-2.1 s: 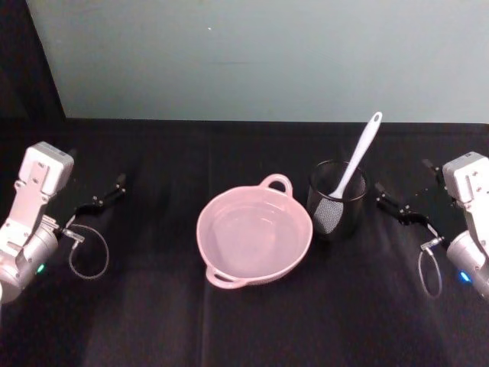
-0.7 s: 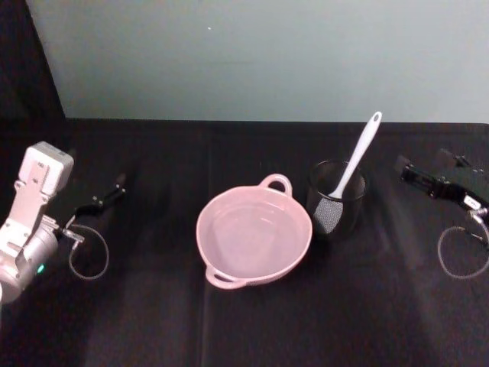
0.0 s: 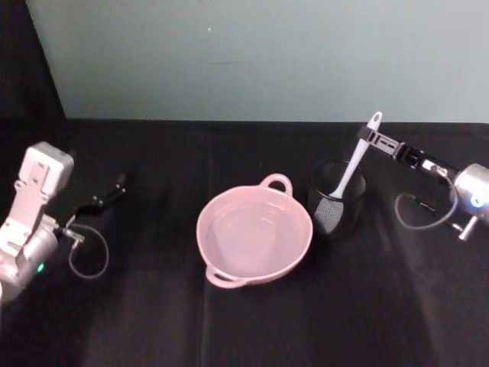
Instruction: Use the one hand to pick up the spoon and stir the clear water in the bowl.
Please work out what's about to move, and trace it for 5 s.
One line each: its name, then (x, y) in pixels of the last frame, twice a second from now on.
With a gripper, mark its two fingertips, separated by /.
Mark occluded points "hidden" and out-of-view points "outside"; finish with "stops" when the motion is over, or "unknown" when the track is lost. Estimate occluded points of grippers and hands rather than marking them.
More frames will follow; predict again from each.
white silicone spatula: (348, 175) (348, 175) (348, 175) (348, 175) (346, 174) (340, 131) (334, 87) (275, 144) (261, 195) (245, 199) (245, 188)
robot's right gripper: (359, 132)/(385, 141) (350, 130)/(375, 139) (351, 129)/(374, 137) (357, 131)/(368, 135) (363, 133)/(366, 134) (373, 97)/(378, 97) (351, 31)/(356, 28) (268, 114)/(272, 109) (267, 170)/(270, 165) (233, 179)/(236, 174) (246, 141)/(251, 137)

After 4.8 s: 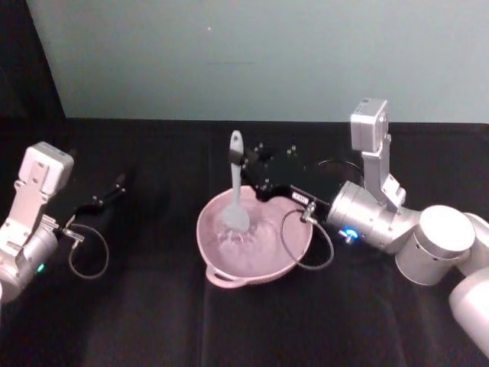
white silicone spatula: (236, 184) (259, 192) (259, 186) (243, 171) (261, 185) (252, 186) (259, 178) (280, 174) (257, 177) (250, 178) (252, 192)
robot's right gripper: (233, 153)/(237, 148) (265, 151)/(270, 146) (244, 174)/(248, 169) (243, 137)/(247, 132) (273, 144)/(277, 139) (244, 161)/(249, 157) (258, 130)/(263, 126) (281, 151)/(286, 147) (239, 169)/(243, 164) (256, 137)/(261, 134) (275, 155)/(279, 151)

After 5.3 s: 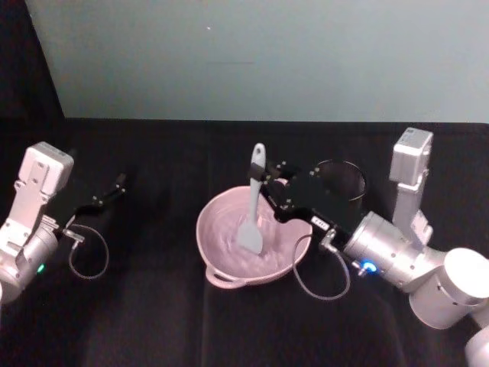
white silicone spatula: (254, 201) (243, 182) (264, 180) (237, 195) (252, 177) (259, 185) (243, 189) (246, 167) (242, 170) (239, 173) (264, 173)
robot's right gripper: (250, 170)/(255, 165) (239, 141)/(244, 137) (263, 149)/(267, 145) (225, 162)/(230, 157) (245, 132)/(251, 129) (259, 155)/(264, 152) (222, 158)/(227, 155) (258, 126)/(263, 122) (248, 165)/(252, 160) (223, 148)/(228, 143) (260, 135)/(265, 130)

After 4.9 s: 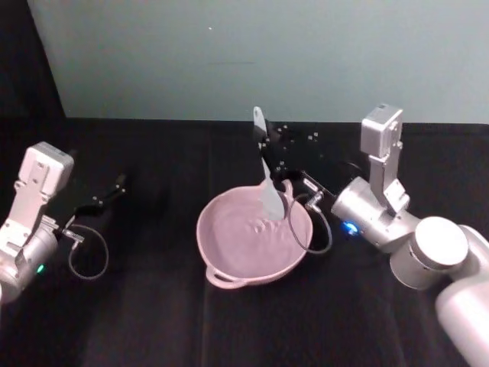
white silicone spatula: (266, 167) (257, 200) (228, 182) (260, 170) (247, 193) (228, 182) (261, 167) (249, 197) (256, 191) (264, 185) (273, 174)
robot's right gripper: (256, 132)/(261, 127) (246, 165)/(251, 160) (220, 146)/(224, 142) (258, 127)/(263, 123) (245, 160)/(249, 156) (220, 147)/(225, 143) (254, 133)/(259, 129) (240, 163)/(245, 159) (222, 147)/(227, 143) (255, 136)/(261, 132) (267, 143)/(271, 140)

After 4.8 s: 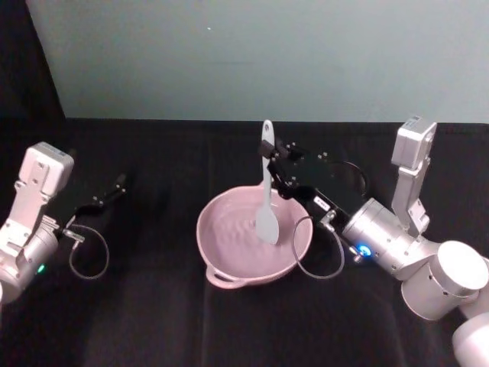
white silicone spatula: (267, 185) (282, 158) (332, 108) (355, 115) (353, 139) (346, 160) (343, 168) stops
robot's right gripper: (262, 146)/(267, 143) (286, 114)/(290, 112) (351, 57)/(355, 57) (378, 66)/(382, 66) (370, 96)/(374, 97) (359, 117)/(362, 117) (355, 124)/(358, 125) (350, 122)/(359, 123) (344, 122)/(365, 124) (342, 131)/(376, 123) (368, 148)/(412, 124)

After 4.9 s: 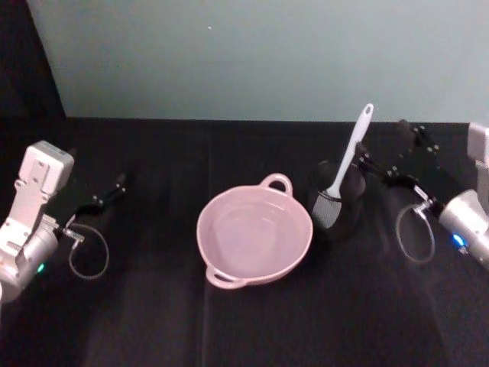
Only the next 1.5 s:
robot's right gripper: (357, 148)/(399, 126) (419, 144)/(468, 128) (422, 150)/(471, 138) (422, 150)/(470, 138)

